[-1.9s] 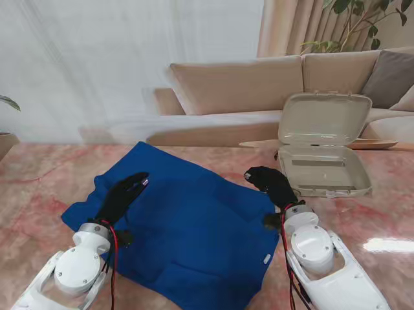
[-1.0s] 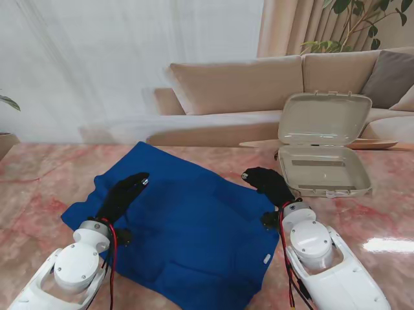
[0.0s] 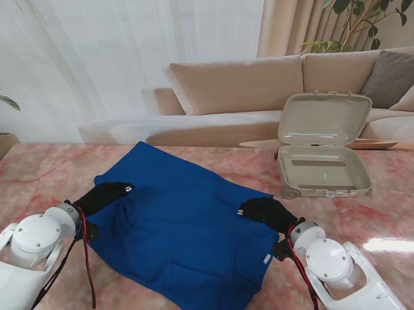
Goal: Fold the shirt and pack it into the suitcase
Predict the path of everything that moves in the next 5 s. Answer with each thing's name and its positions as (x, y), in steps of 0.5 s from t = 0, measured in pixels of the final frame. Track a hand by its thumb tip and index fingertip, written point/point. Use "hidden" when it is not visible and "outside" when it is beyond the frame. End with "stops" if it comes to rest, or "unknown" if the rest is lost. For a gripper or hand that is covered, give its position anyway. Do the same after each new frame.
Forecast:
blue shirt: (179, 226) (179, 226) (177, 226) (173, 227) (171, 230) (169, 233) (167, 235) (165, 236) stops
left hand: (130, 189)/(134, 187) (130, 198)/(133, 196) (126, 210)/(129, 206) (121, 226)/(122, 222) (119, 245)/(119, 240) (118, 254)/(118, 249) (118, 253)/(117, 247) (120, 229)/(119, 222) (122, 200)/(121, 192) (118, 191)/(118, 178) (118, 188)/(118, 172)
right hand: (239, 212)/(242, 207) (236, 219)/(239, 215) (235, 217)/(238, 213) (236, 208)/(240, 205) (237, 202)/(241, 199) (236, 197)/(240, 195) (239, 197)/(243, 195) (236, 190)/(240, 185) (232, 182)/(235, 173) (226, 179)/(230, 166) (224, 177)/(229, 163)

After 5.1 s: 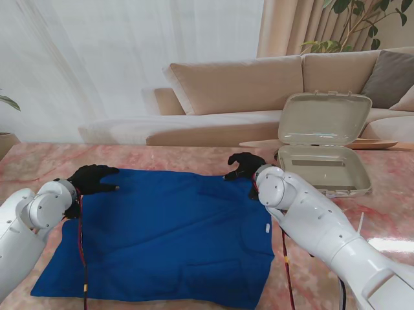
blue shirt: (162, 237) (162, 237) (162, 238) (162, 238) (162, 239) (162, 240) (163, 239) (164, 231) (166, 214) (166, 207) (166, 212)
left hand: (118, 188)/(118, 170) (118, 193)/(120, 172) (117, 194)/(119, 173) (117, 195)/(119, 175) (116, 195)/(117, 177) (114, 195)/(114, 181) (114, 192)/(115, 180) (114, 183)/(116, 172) (115, 165)/(116, 154) (109, 161)/(110, 150) (101, 175)/(100, 164)
right hand: (224, 177)/(229, 163) (224, 181)/(228, 167) (226, 184)/(229, 170) (228, 186)/(229, 173) (231, 190)/(230, 177) (234, 192)/(231, 179) (233, 186)/(230, 175) (232, 176)/(230, 165) (232, 160)/(230, 149) (233, 155)/(232, 143) (237, 163)/(238, 152)

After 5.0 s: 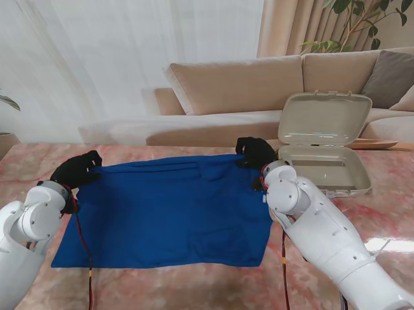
blue shirt: (166, 212) (166, 222) (164, 230) (163, 233) (162, 236) (162, 236) stops
left hand: (101, 175)/(100, 164) (95, 190)/(94, 179) (91, 207)/(91, 197) (88, 225)/(87, 213) (86, 243)/(84, 229) (84, 247)/(84, 233) (77, 252)/(81, 236) (71, 250)/(74, 232) (73, 242)/(72, 226) (77, 245)/(75, 231) (81, 245)/(80, 231)
right hand: (237, 163)/(238, 152) (243, 178)/(243, 168) (246, 199)/(245, 189) (245, 218)/(243, 206) (247, 236)/(243, 224) (252, 245)/(250, 230) (257, 248)/(256, 232) (260, 238)/(263, 226) (257, 223)/(267, 215) (251, 224)/(268, 215) (249, 229)/(266, 217)

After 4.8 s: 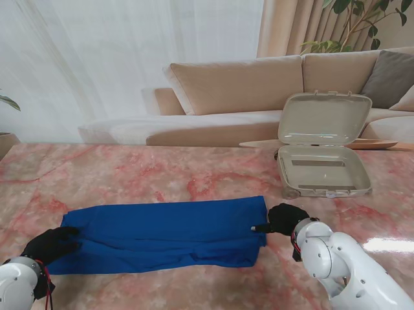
blue shirt: (158, 236) (159, 236) (159, 236) (159, 235) (160, 236) (164, 233) (175, 228) (188, 222) (197, 217) (196, 214) (189, 214)
left hand: (80, 245)/(79, 231) (82, 245)/(81, 232) (83, 246)/(82, 232) (84, 246)/(83, 232) (86, 246)/(85, 232) (82, 248)/(81, 235) (93, 245)/(92, 234) (113, 240)/(114, 227) (131, 234)/(133, 221) (140, 231)/(142, 218) (144, 230)/(146, 217)
right hand: (252, 229)/(269, 218) (245, 229)/(260, 215) (244, 230)/(253, 210) (248, 232)/(248, 208) (250, 235)/(248, 210) (255, 222)/(253, 198) (261, 209)/(259, 185) (264, 198)/(263, 174) (258, 186)/(257, 163) (238, 180)/(237, 157) (214, 182)/(213, 157)

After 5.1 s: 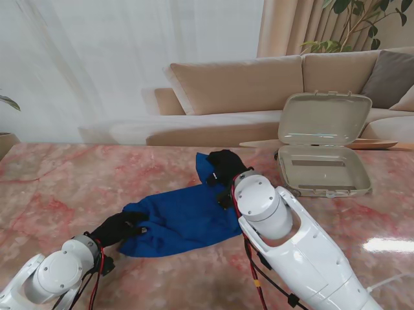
blue shirt: (187, 214) (181, 216) (177, 219) (174, 221) stops
left hand: (146, 230)/(148, 217) (146, 230)/(148, 217) (145, 232)/(147, 219) (142, 232)/(145, 220) (136, 232)/(139, 221) (126, 232)/(130, 222) (117, 229)/(116, 218) (114, 221)/(113, 209) (126, 199)/(128, 190) (153, 186)/(156, 179) (170, 195)/(173, 189)
right hand: (208, 183)/(208, 158) (184, 187)/(185, 163) (169, 195)/(169, 172) (158, 202)/(158, 180) (151, 208)/(153, 188) (144, 207)/(149, 192) (144, 198)/(148, 189) (167, 182)/(172, 174) (197, 185)/(201, 177) (211, 193)/(215, 188) (211, 202)/(215, 195)

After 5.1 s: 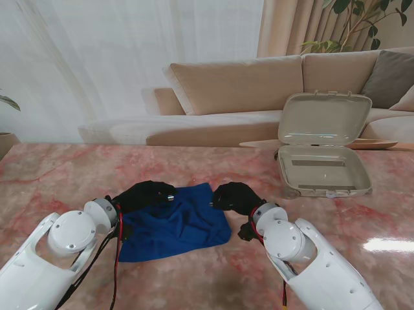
left hand: (173, 198)/(175, 192) (162, 216)/(167, 208) (149, 234)/(153, 222) (148, 233)/(151, 221) (137, 222)/(140, 213) (133, 229)/(135, 222) (135, 232)/(138, 225) stops
right hand: (211, 204)/(215, 196) (209, 209)/(213, 201) (207, 218)/(211, 210) (207, 227)/(210, 218) (211, 234)/(212, 224) (202, 211)/(205, 203) (183, 214)/(186, 205) (174, 225)/(177, 215) (176, 237)/(178, 227) (179, 222)/(181, 213) (174, 209)/(176, 200)

